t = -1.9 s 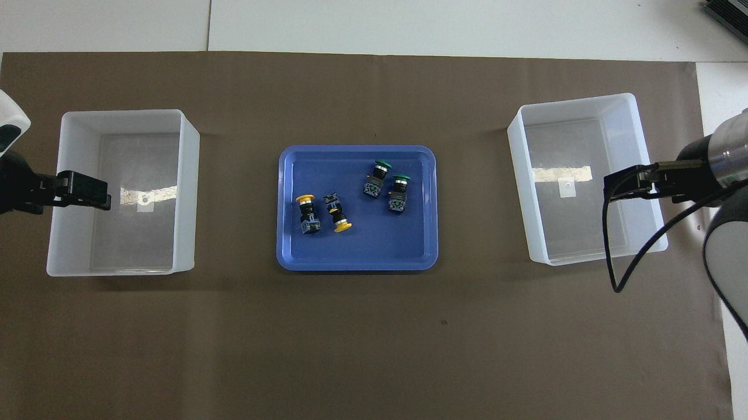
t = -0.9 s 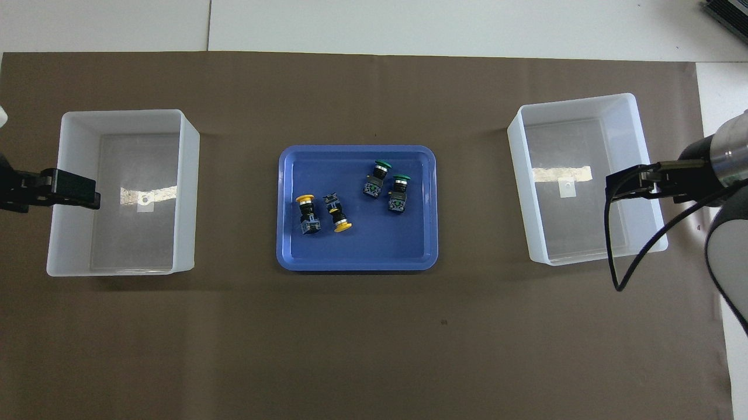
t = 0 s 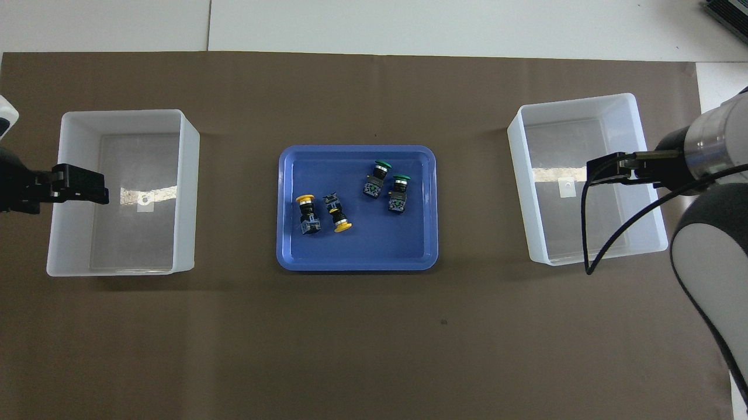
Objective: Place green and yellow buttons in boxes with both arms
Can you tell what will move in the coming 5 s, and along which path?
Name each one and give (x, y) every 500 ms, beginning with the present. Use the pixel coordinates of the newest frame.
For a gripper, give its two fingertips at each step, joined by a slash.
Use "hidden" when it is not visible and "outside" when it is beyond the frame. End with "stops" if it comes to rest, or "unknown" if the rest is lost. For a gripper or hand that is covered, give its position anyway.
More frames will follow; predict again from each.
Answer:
green button: (399, 194) (399, 194) (399, 194) (399, 194) (399, 194) (399, 194) (399, 194) hidden hidden (565, 139) (585, 144)
robot's left gripper: (106, 196)/(42, 206) (110, 206)/(46, 209) (106, 218)/(43, 215) (98, 215)/(33, 211) (100, 211)/(35, 207) (100, 211)/(36, 207) (101, 212)/(37, 207) (101, 212)/(37, 208) (102, 208)/(38, 206) (191, 184)/(136, 202) (270, 180)/(231, 204)
robot's right gripper: (614, 172)/(555, 167) (498, 173)/(450, 163) (460, 184)/(414, 175) (446, 178)/(403, 168) (431, 183)/(394, 176) (421, 186)/(388, 181) (419, 196)/(386, 192) (406, 199)/(389, 198) (441, 171)/(423, 167) (540, 149)/(519, 148) (594, 150)/(575, 154)

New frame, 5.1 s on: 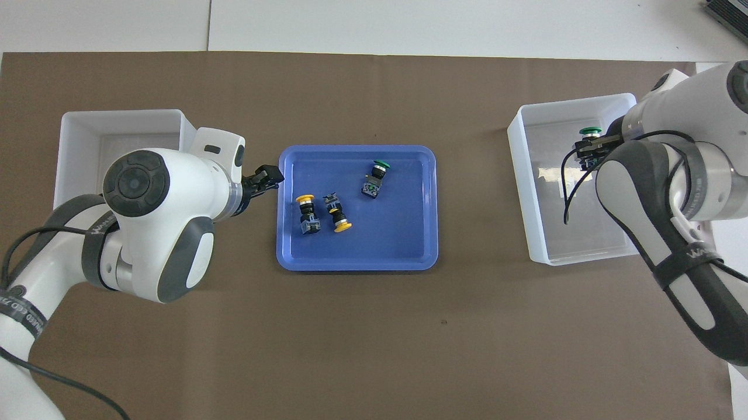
yellow button: (307, 213) (307, 213) (307, 213) (307, 213) (307, 213) (307, 213) (293, 208) (233, 189) (125, 182) (117, 198) (142, 209)
robot's left gripper: (273, 182)/(235, 206) (317, 202)/(282, 223) (321, 205)/(286, 225) (322, 201)/(288, 220) (318, 200)/(293, 214) (320, 205)/(295, 219) (313, 206)/(300, 213) (242, 178)/(227, 187) (124, 169)/(107, 176) (127, 190)/(112, 195) (151, 204)/(133, 208)
robot's right gripper: (599, 152)/(580, 156) (605, 148)/(586, 152) (597, 148)/(580, 152) (592, 140)/(575, 145) (590, 142)/(572, 147) (604, 133)/(573, 141) (608, 127)/(561, 131) (533, 144)/(487, 135) (443, 169)/(402, 155) (410, 174)/(372, 159) (404, 179)/(367, 165)

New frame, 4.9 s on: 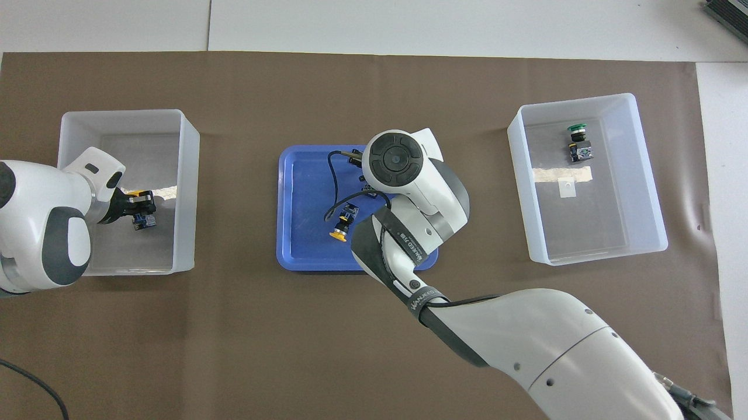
green button: (375, 178) hidden hidden hidden (556, 134) (564, 135) (560, 142) (555, 145) stops
yellow button: (344, 223) (344, 223) (344, 223) (344, 223) (344, 223) (344, 223) hidden hidden hidden (173, 165) (154, 188)
robot's left gripper: (149, 204)/(135, 207) (144, 185)/(101, 195) (133, 164)/(83, 172) (229, 160)/(180, 165) (320, 173)/(275, 180) (360, 190)/(318, 192) (368, 213)/(328, 211) (353, 216)/(338, 216) (324, 186)/(307, 188) (199, 155)/(181, 160) (129, 180)/(111, 184)
robot's right gripper: (404, 177)/(367, 163) (395, 186)/(365, 176) (397, 179)/(380, 174) (509, 144)/(488, 142) (568, 143)/(547, 147) (574, 140)/(556, 146) (569, 146)/(552, 152) (568, 146)/(545, 153) (589, 131)/(547, 138) (624, 141)/(573, 143) (683, 147)/(620, 148)

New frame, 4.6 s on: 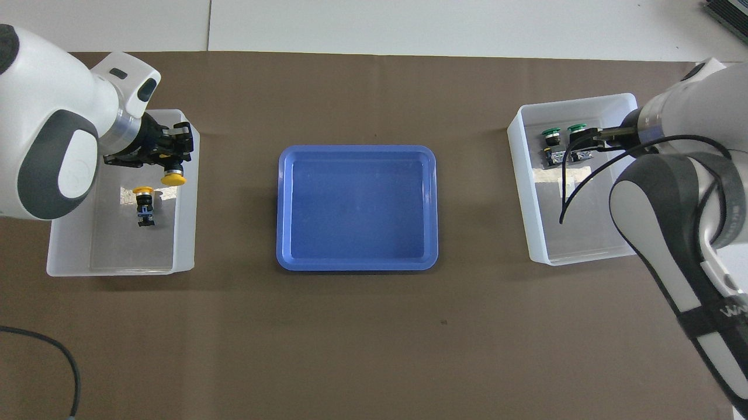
yellow button: (173, 165) (147, 197) (120, 230) stops
robot's left gripper: (166, 155)/(148, 160) (123, 197)/(106, 200) (132, 223)/(116, 223) (133, 212)/(97, 213) (114, 180)/(62, 177) (135, 204)/(77, 203) (149, 210)/(87, 209) (98, 204)/(31, 204) (96, 205)/(30, 204) stops
robot's right gripper: (639, 146)/(585, 148) (687, 154)/(623, 155) (660, 180)/(597, 185) (663, 193)/(599, 197) (667, 194)/(603, 197) (678, 194)/(614, 196) (679, 194)/(614, 196) (679, 194)/(614, 196) (679, 194)/(614, 196) (679, 194)/(614, 196) (672, 195)/(609, 196)

